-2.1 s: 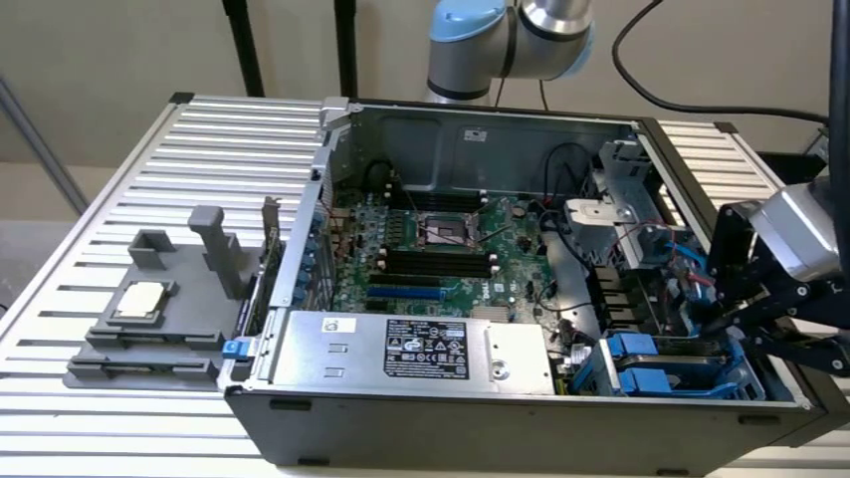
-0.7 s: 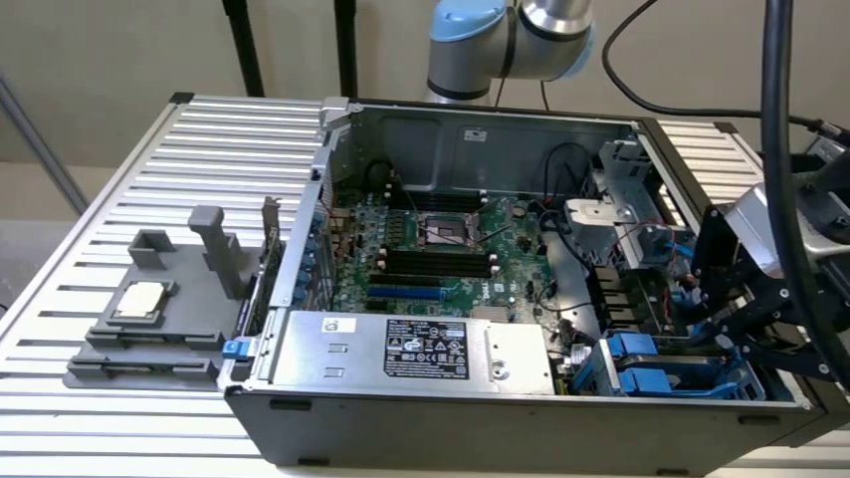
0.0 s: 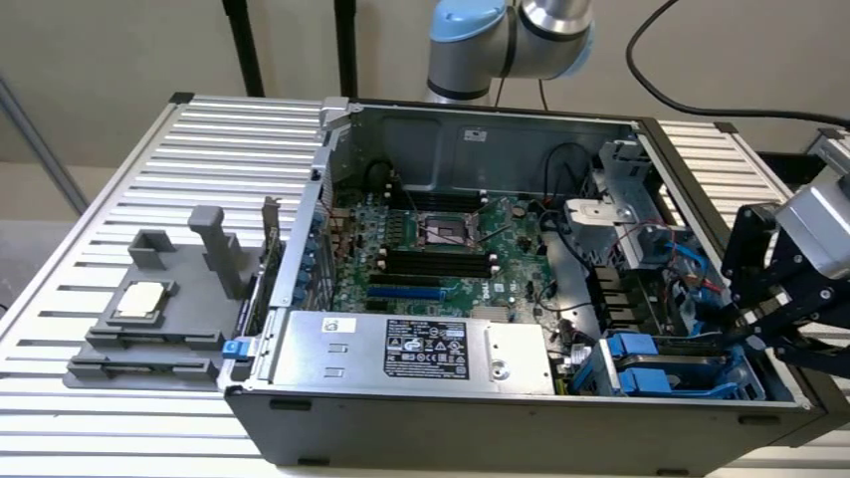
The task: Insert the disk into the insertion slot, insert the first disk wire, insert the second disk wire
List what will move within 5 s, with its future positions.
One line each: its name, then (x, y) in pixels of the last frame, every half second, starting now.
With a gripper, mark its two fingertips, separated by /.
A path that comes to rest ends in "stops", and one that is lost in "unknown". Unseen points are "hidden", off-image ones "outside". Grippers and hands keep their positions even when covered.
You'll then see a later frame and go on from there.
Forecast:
gripper: (718, 325)/(729, 343) (725, 327)/(736, 346) (724, 328)/(735, 347) (725, 336)/(730, 343) (727, 339)/(727, 339) (729, 336)/(730, 337) (730, 332)/(735, 341) (731, 337)/(737, 346) (725, 330)/(742, 357) (720, 331)/(737, 357) (716, 326)/(732, 353)

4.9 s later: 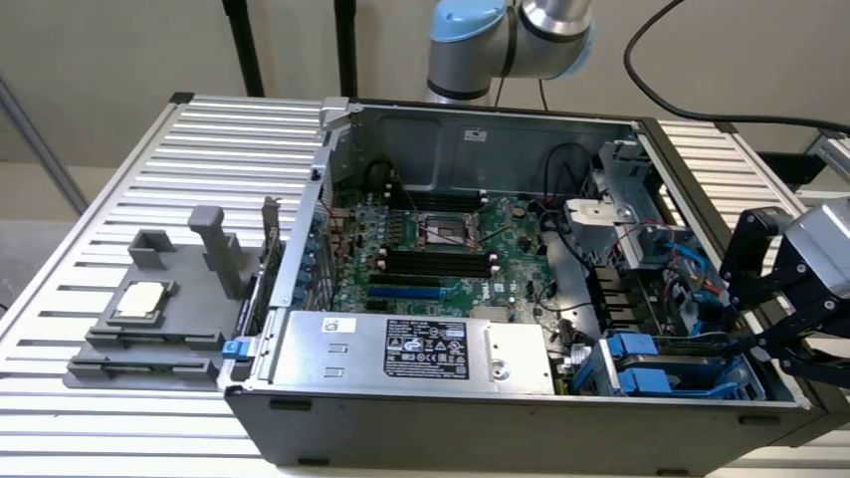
gripper: (717, 327)/(733, 354) (713, 324)/(729, 350) (715, 327)/(724, 342) (716, 329)/(721, 336) (708, 324)/(712, 331) (694, 326)/(698, 333) stops

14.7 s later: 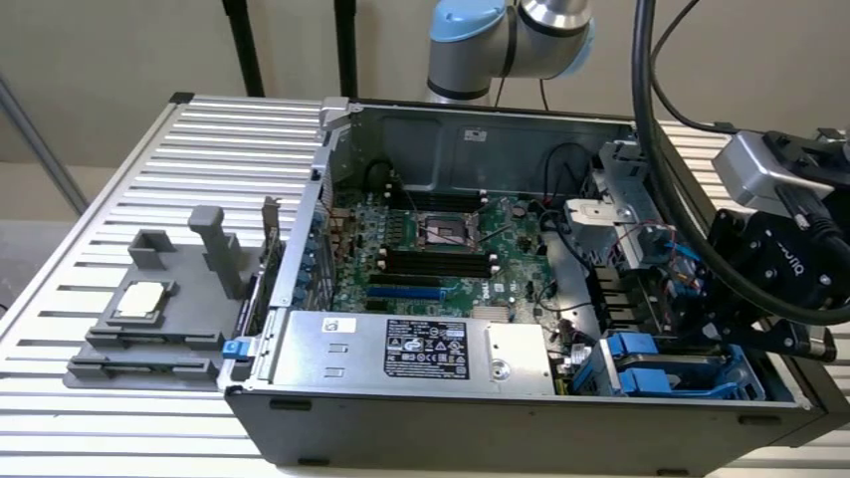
gripper: (689, 335)/(691, 341) (692, 324)/(698, 339) (705, 308)/(712, 324) (721, 291)/(727, 307) (717, 290)/(723, 305) (703, 289)/(710, 304) (699, 289)/(706, 303) (698, 293)/(705, 307) (698, 295)/(705, 310) (699, 299)/(704, 311) (698, 304)/(701, 310)

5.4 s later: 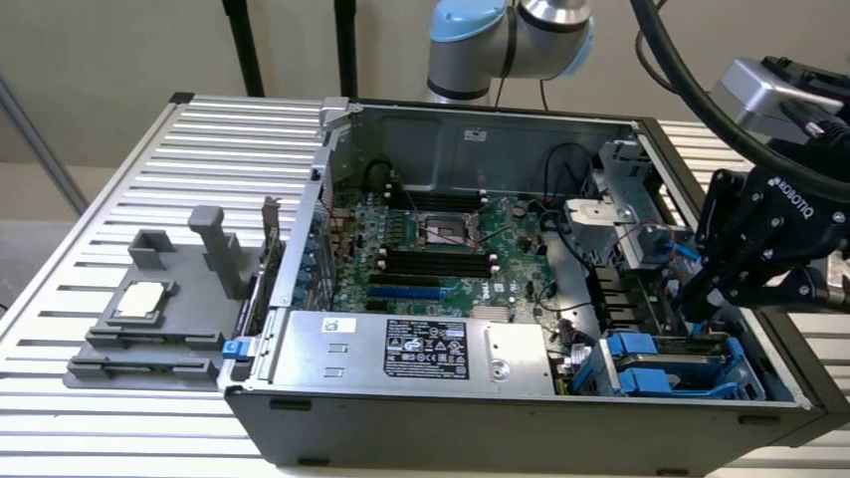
gripper: (692, 306)/(695, 313) (689, 314)/(693, 320) (687, 323)/(691, 330) (685, 324)/(689, 331) (684, 324)/(688, 332) (684, 331)/(687, 338) stops

